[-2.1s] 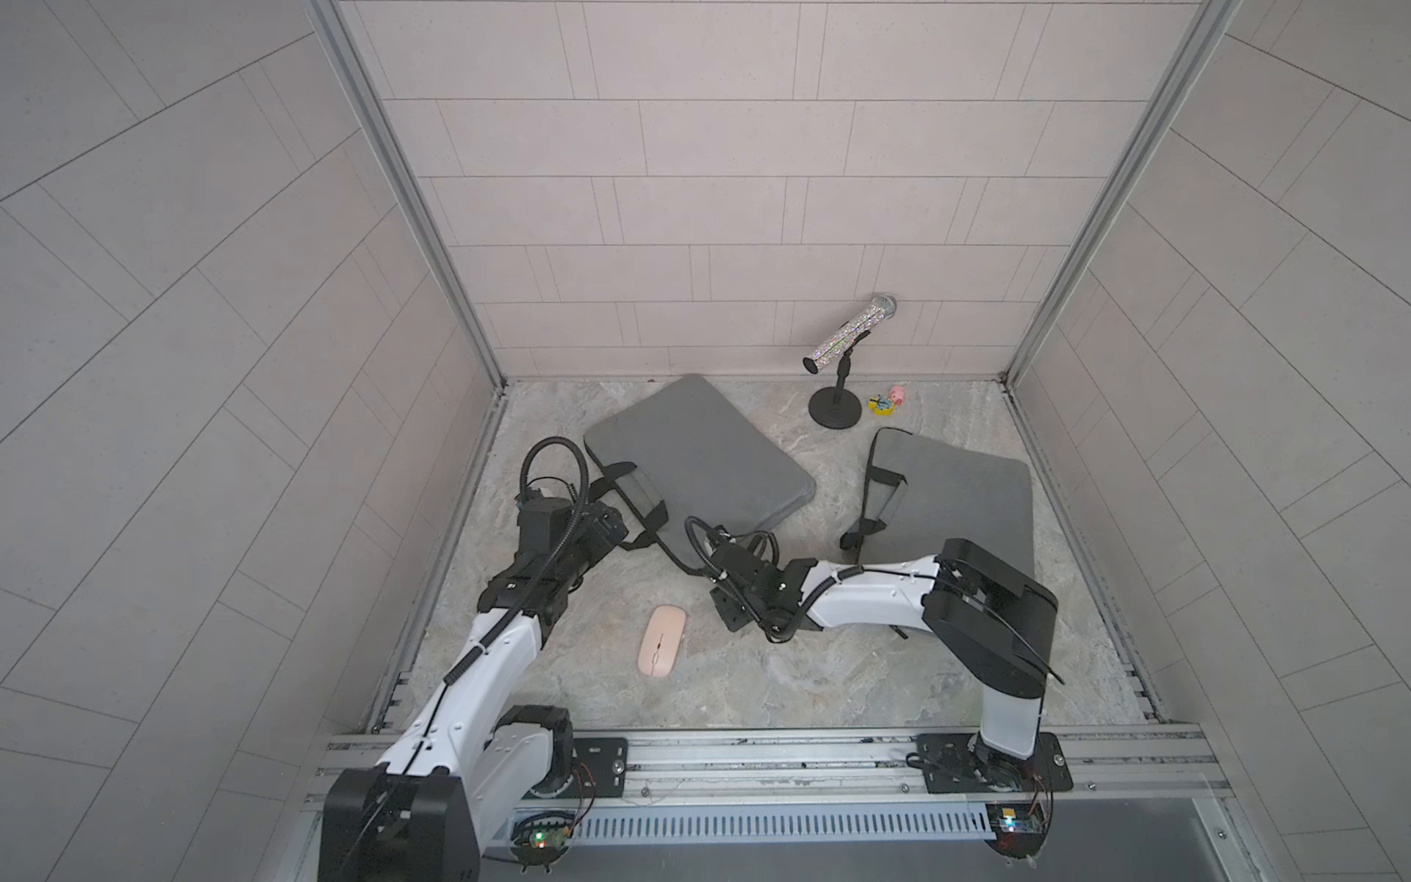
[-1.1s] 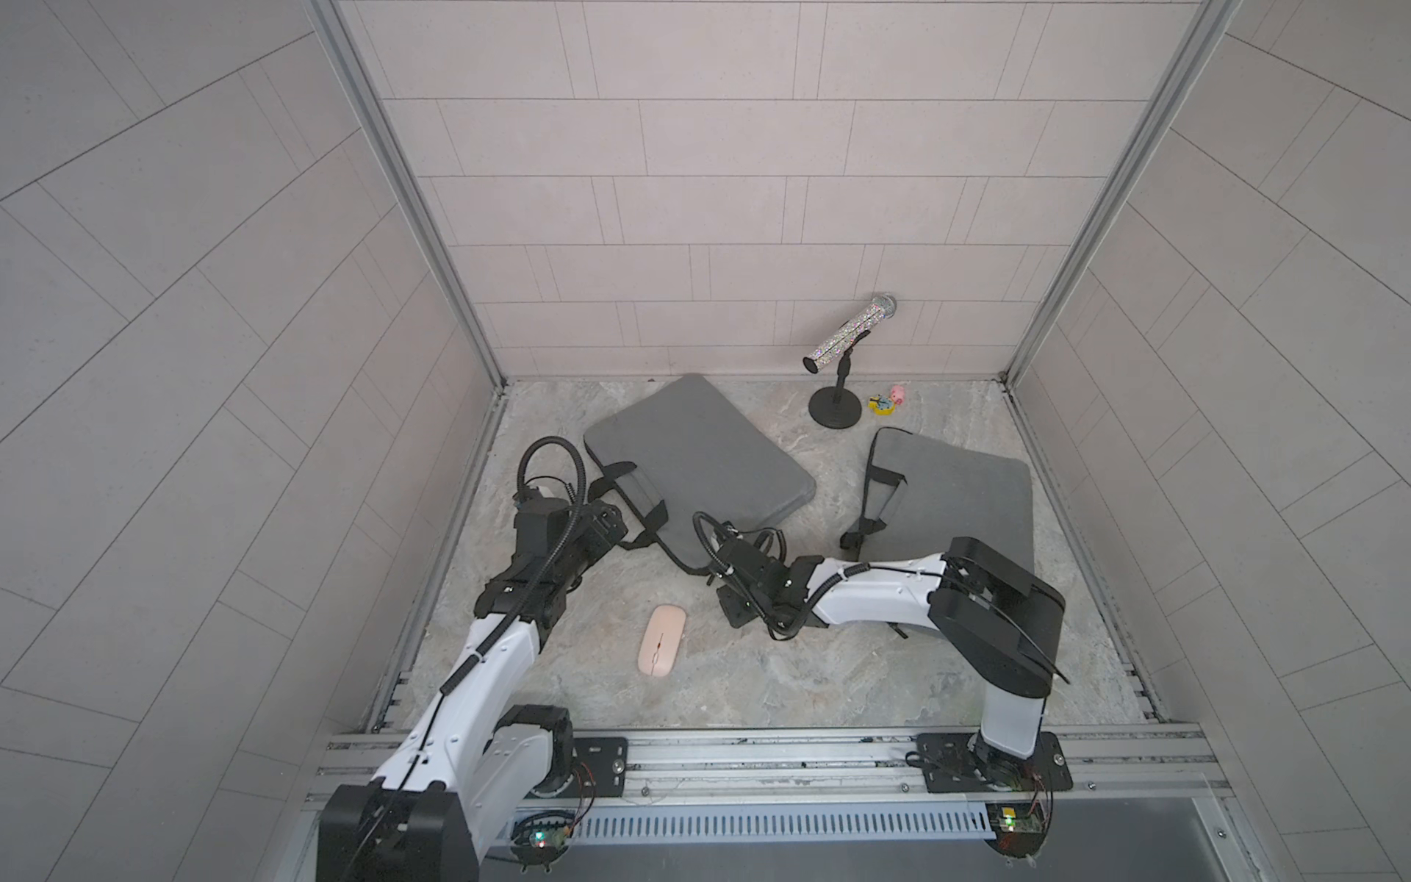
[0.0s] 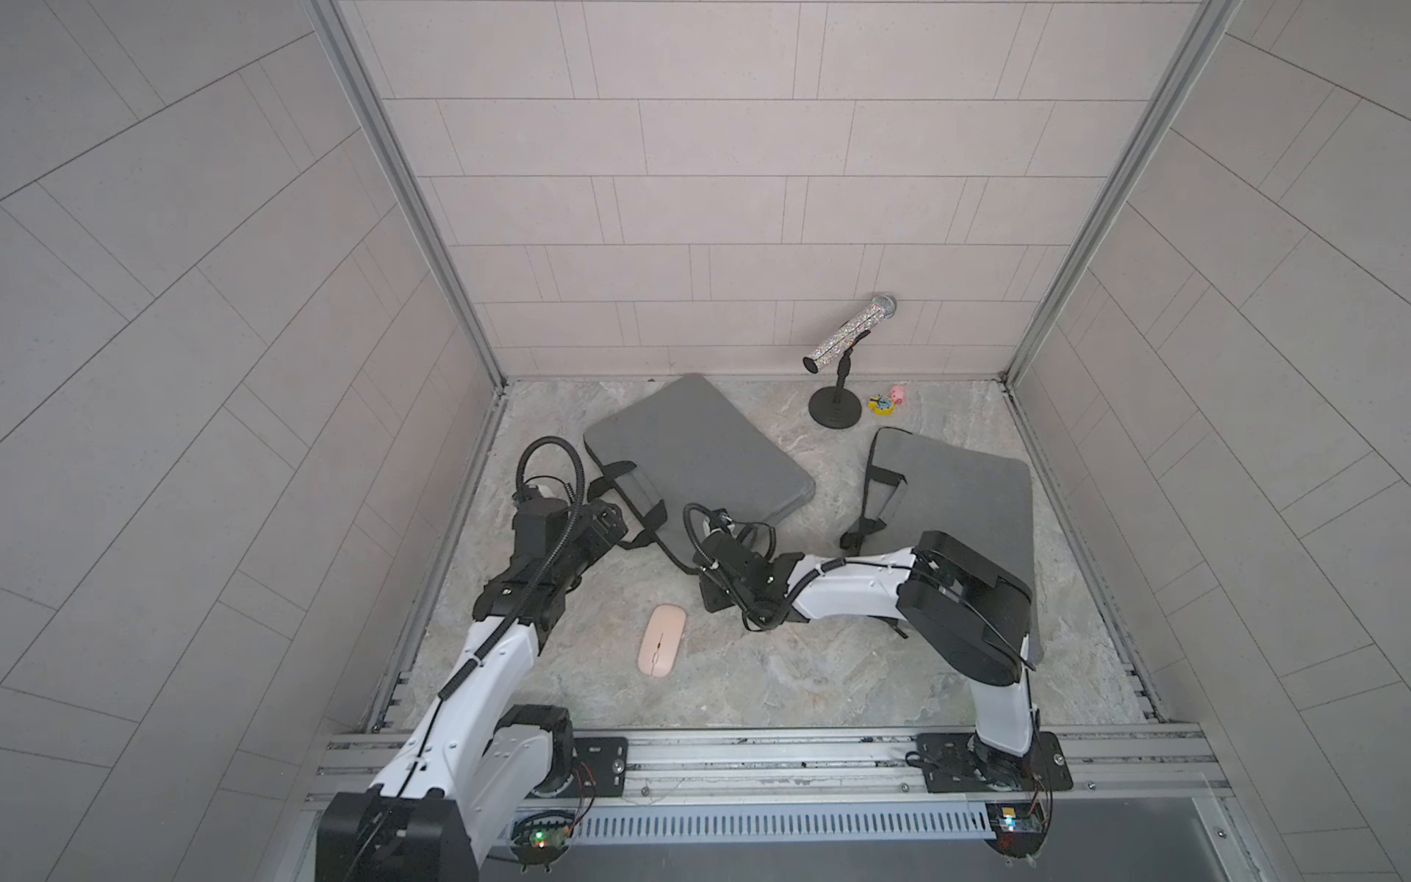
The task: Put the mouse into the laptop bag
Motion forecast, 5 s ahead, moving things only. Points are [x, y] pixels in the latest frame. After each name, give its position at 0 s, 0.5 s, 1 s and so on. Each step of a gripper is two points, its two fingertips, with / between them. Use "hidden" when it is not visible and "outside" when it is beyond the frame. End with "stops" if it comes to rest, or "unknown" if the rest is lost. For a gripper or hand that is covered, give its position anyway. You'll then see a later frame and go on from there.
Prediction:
grey laptop bag: [697, 472] [705, 476] [712, 478] [723, 478] [738, 490] [691, 498] [692, 507] [691, 507] [692, 514] [679, 512] [655, 508]
left gripper: [624, 529]/[611, 512] [648, 531]/[635, 516] [664, 509]/[650, 494] [690, 527]/[679, 516] [692, 545]/[682, 534] [676, 554]/[664, 540] [648, 539]/[635, 522] [623, 545]/[612, 531] [617, 540]/[607, 523] [608, 543]/[600, 527] [594, 559]/[583, 545]
right gripper: [710, 600]/[703, 582] [747, 595]/[741, 580] [765, 595]/[761, 580] [769, 600]/[765, 582] [733, 623]/[727, 607] [745, 602]/[740, 586] [795, 561]/[790, 548] [787, 565]/[783, 552] [745, 596]/[738, 584] [749, 580]/[742, 569] [759, 542]/[752, 531]

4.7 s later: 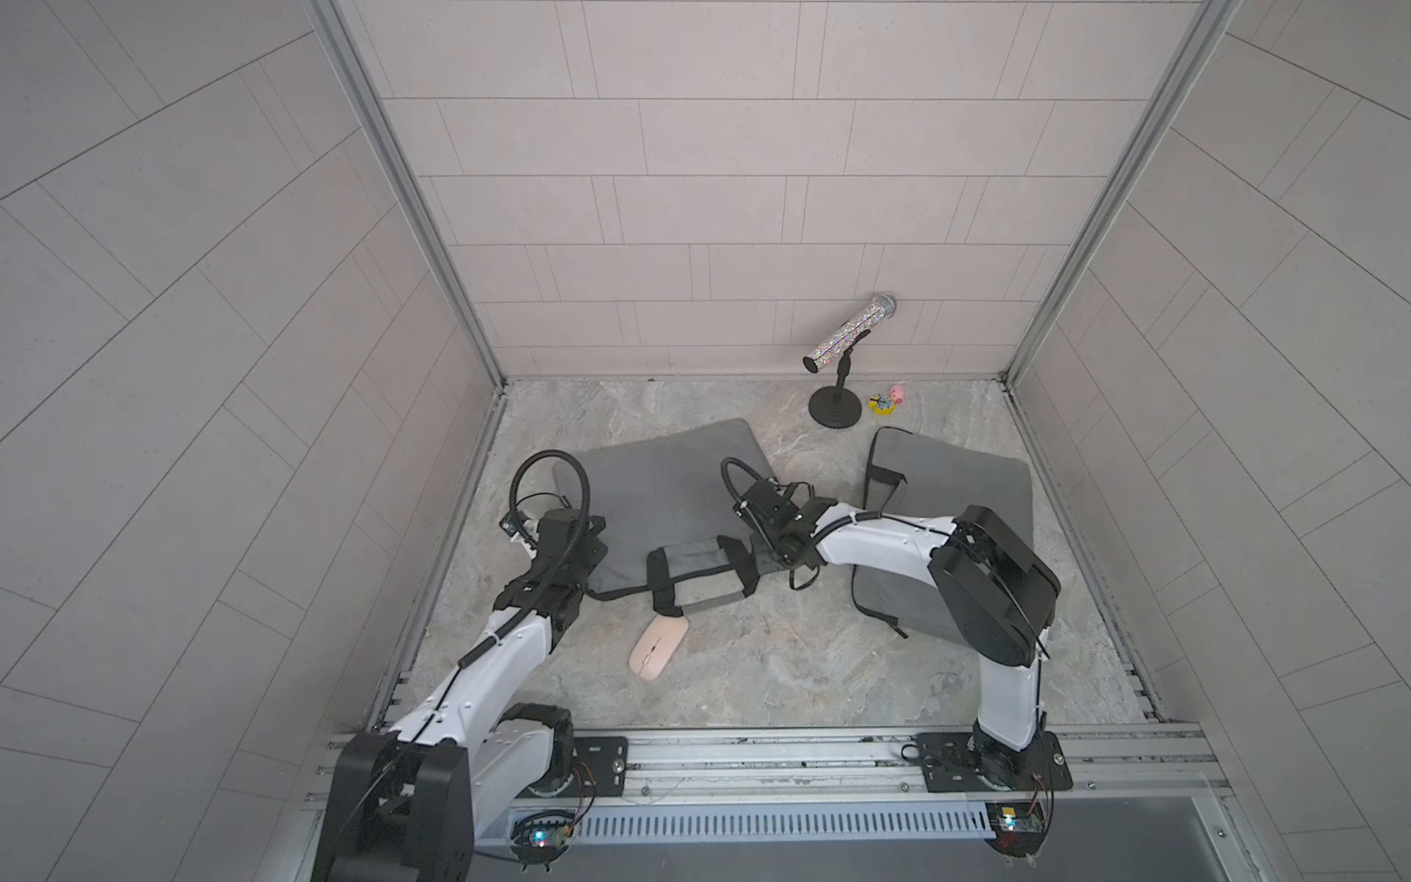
grey laptop bag: [672, 509] [652, 508] [662, 516] [664, 525] [644, 503] [644, 503] [639, 506] [639, 493] [648, 490] [672, 496] [708, 502]
left gripper: [604, 547]/[595, 531] [591, 561]/[579, 548] [588, 555]/[577, 542] [586, 553]/[574, 540] [582, 554]/[568, 539] [580, 559]/[567, 544] [590, 541]/[575, 527] [607, 559]/[593, 547] [618, 575]/[606, 562] [632, 580]/[621, 567] [632, 572]/[619, 558]
right gripper: [761, 564]/[754, 553] [755, 542]/[748, 531] [730, 586]/[721, 575] [720, 598]/[711, 587] [738, 534]/[731, 523] [737, 534]/[728, 523] [736, 535]/[728, 524] [731, 493]/[722, 482] [737, 515]/[728, 505] [713, 563]/[704, 551] [704, 593]/[695, 580]

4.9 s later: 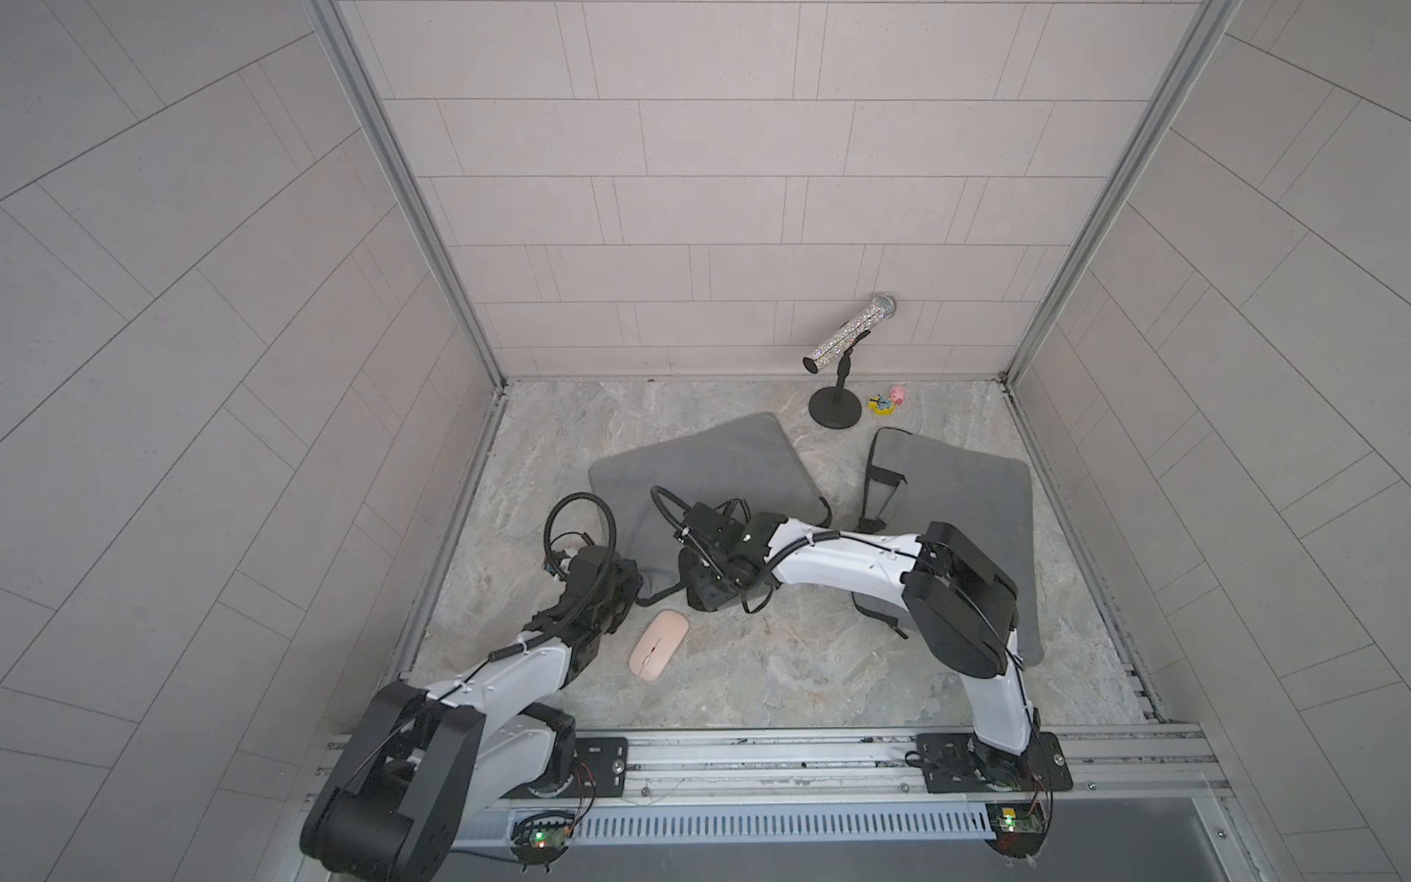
grey laptop bag: [705, 505] [717, 492] [722, 484] [702, 488] [663, 490] [656, 488] [664, 483] [685, 478] [703, 481] stops
left gripper: [639, 580]/[628, 567] [602, 538]/[582, 523] [626, 498]/[611, 486] [616, 527]/[605, 516] [615, 546]/[604, 535] [635, 567]/[622, 556] [662, 575]/[648, 564] [683, 566]/[672, 555] [675, 561]/[663, 549] [629, 549]/[616, 536] [633, 547]/[622, 534]
right gripper: [697, 600]/[688, 587] [732, 564]/[723, 553] [747, 559]/[738, 548] [739, 549]/[730, 538] [719, 529]/[712, 518] [722, 526]/[715, 515] [735, 532]/[728, 520] [746, 560]/[737, 547] [750, 591]/[741, 578] [770, 585]/[763, 572] [778, 588]/[772, 574]

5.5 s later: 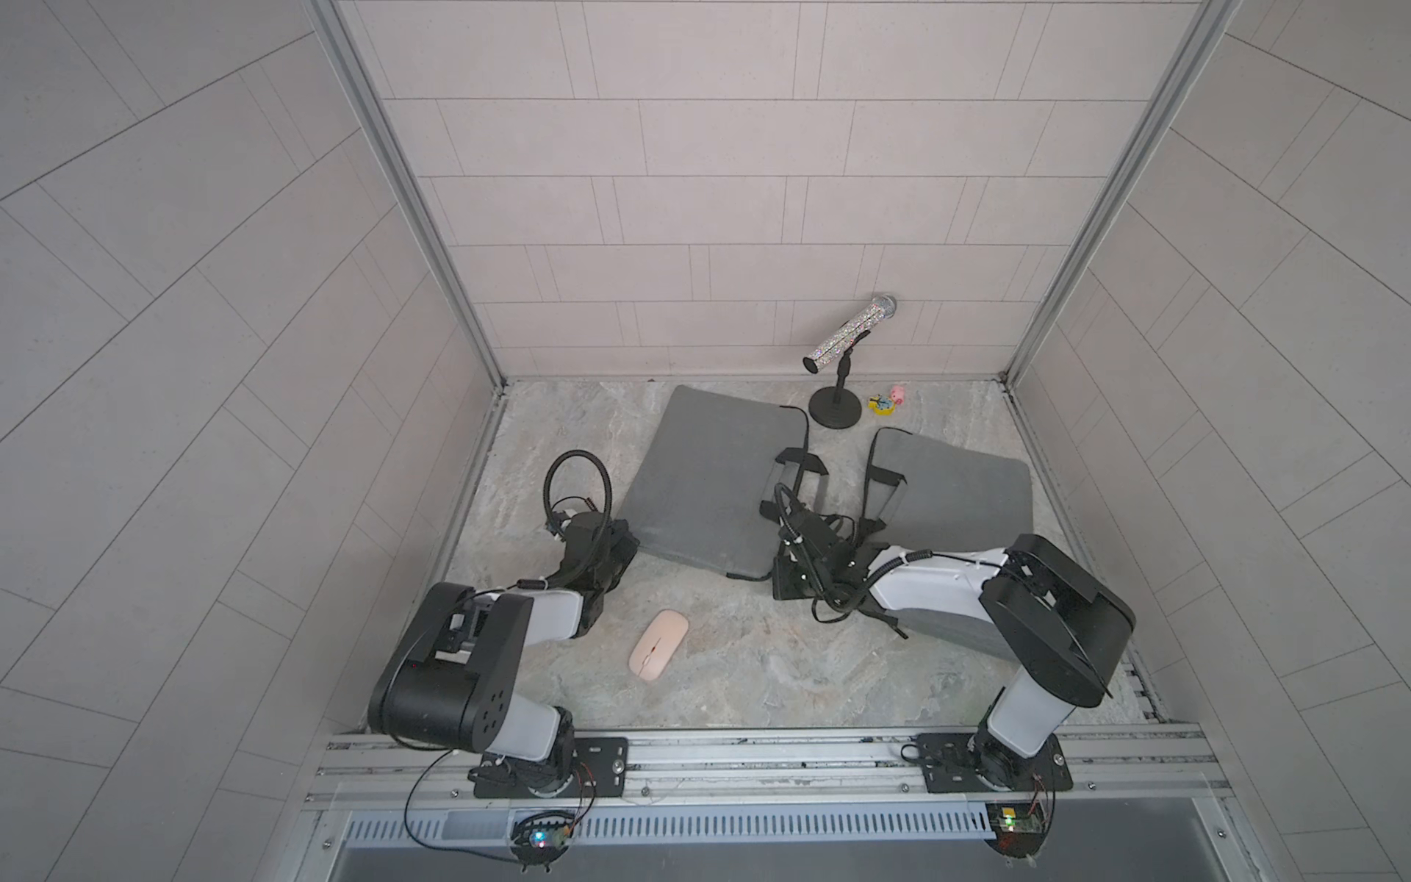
grey laptop bag: [719, 481] [710, 501] [637, 501] [650, 495] [663, 489] [668, 489] [670, 492] [671, 494] [670, 494] [653, 487] [653, 487]
left gripper: [635, 540]/[624, 527] [626, 558]/[615, 545] [595, 598]/[580, 587] [631, 585]/[618, 574] [667, 571]/[656, 560] [680, 572]/[668, 560] [688, 576]/[675, 562] [666, 573]/[655, 562] [650, 573]/[638, 560] [607, 537]/[591, 524] [575, 543]/[556, 528]
right gripper: [778, 591]/[774, 578] [767, 622]/[761, 606] [728, 578]/[723, 567] [737, 581]/[731, 568] [746, 584]/[739, 569] [743, 593]/[736, 576] [739, 604]/[730, 584] [724, 609]/[715, 587] [713, 624]/[703, 599] [693, 667]/[679, 634] [665, 675]/[657, 640]

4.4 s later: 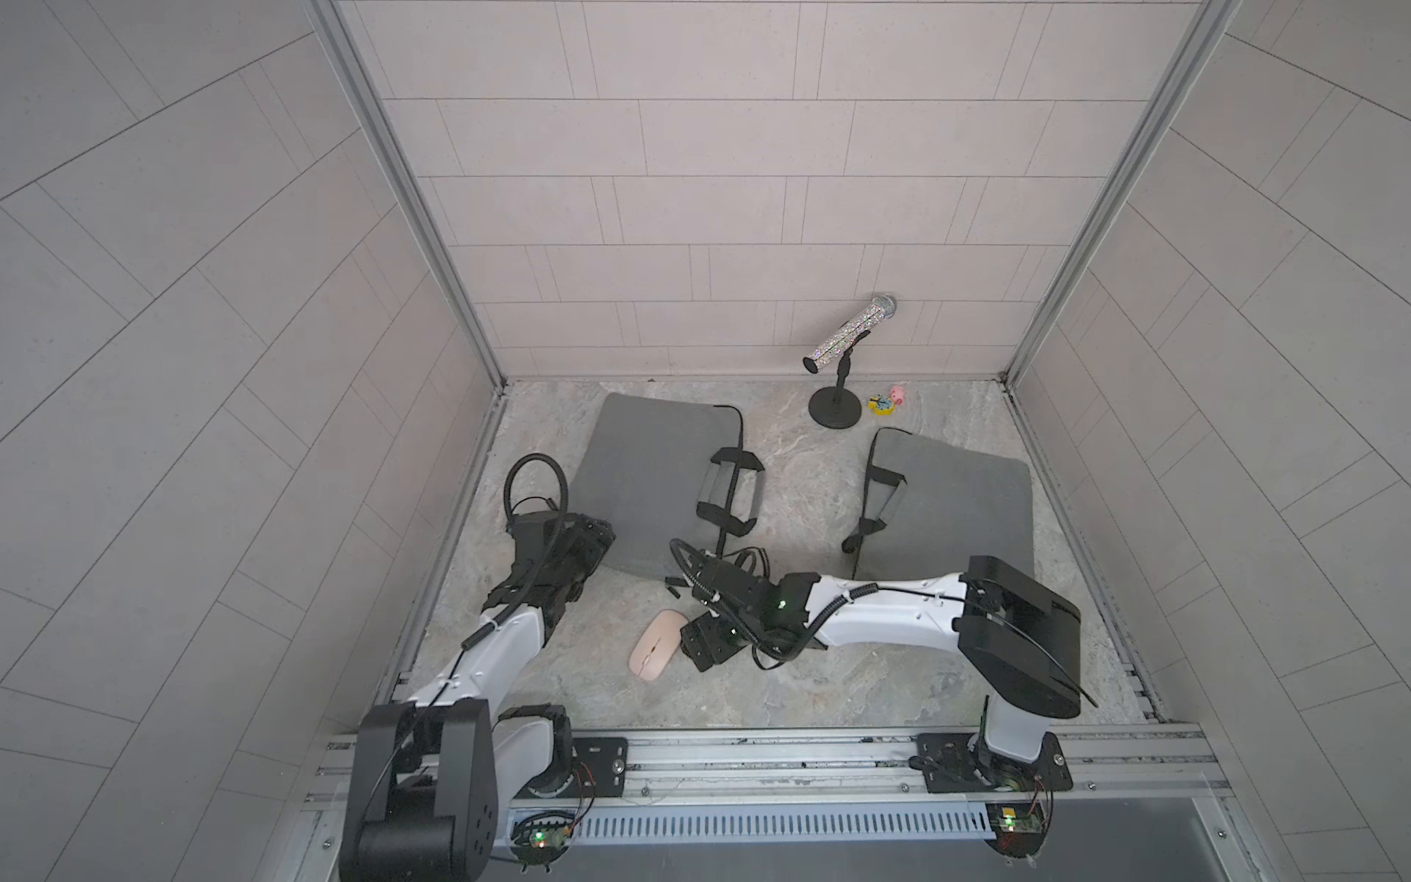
pink computer mouse: [659, 646] hidden hidden hidden hidden hidden hidden [831, 576] [811, 553] [786, 526] [761, 497]
left gripper: [613, 536]/[597, 523] [581, 542]/[563, 527] [556, 547]/[536, 531] [562, 543]/[542, 527] [575, 533]/[555, 518] [616, 519]/[601, 505] [671, 505]/[663, 491] [725, 490]/[724, 477] [728, 491]/[729, 478] [718, 495]/[721, 482] [727, 508]/[729, 493]
right gripper: [699, 666]/[683, 633] [671, 673]/[661, 639] [665, 679]/[660, 644] [718, 667]/[711, 635] [735, 646]/[727, 615] [756, 625]/[749, 594] [783, 606]/[777, 574] [810, 588]/[806, 555] [797, 561]/[794, 529] [774, 531]/[772, 502] [755, 503]/[754, 474]

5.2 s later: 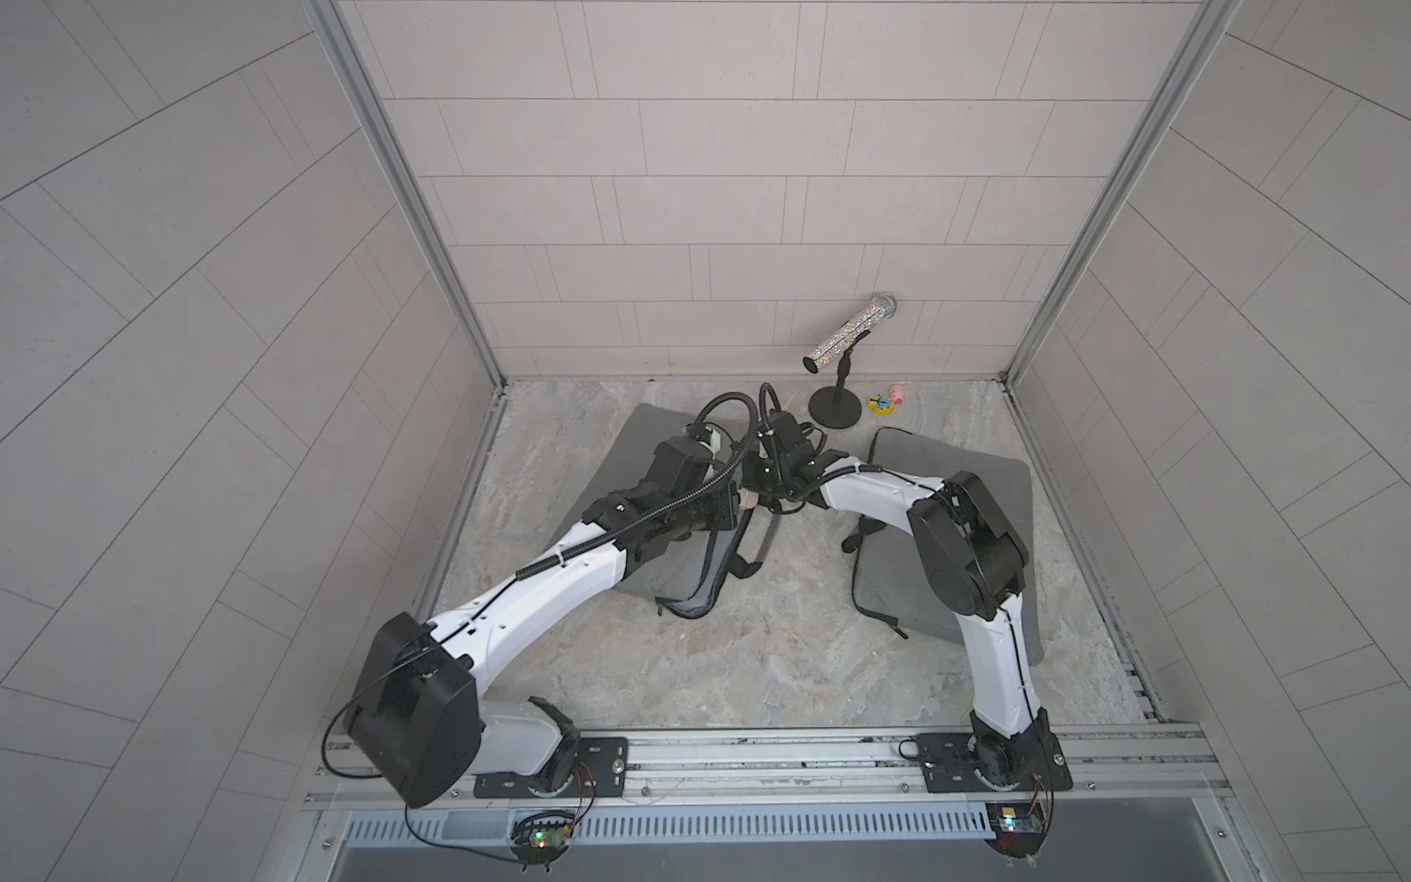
left gripper: [732, 514]/[734, 498] [732, 514]/[734, 498] [732, 514]/[734, 498] [731, 516]/[733, 499] [727, 527]/[730, 501] [724, 539]/[726, 502] [666, 569]/[657, 535] [651, 601]/[638, 574] [626, 591]/[610, 572] [599, 563]/[580, 547] [604, 549]/[586, 534]
right gripper: [747, 492]/[747, 463] [749, 488]/[750, 461] [762, 505]/[763, 478] [751, 522]/[750, 504] [769, 531]/[766, 511] [787, 539]/[781, 517] [761, 567]/[755, 541] [730, 566]/[726, 542] [739, 564]/[734, 540] [774, 587]/[762, 553] [800, 622]/[776, 576]

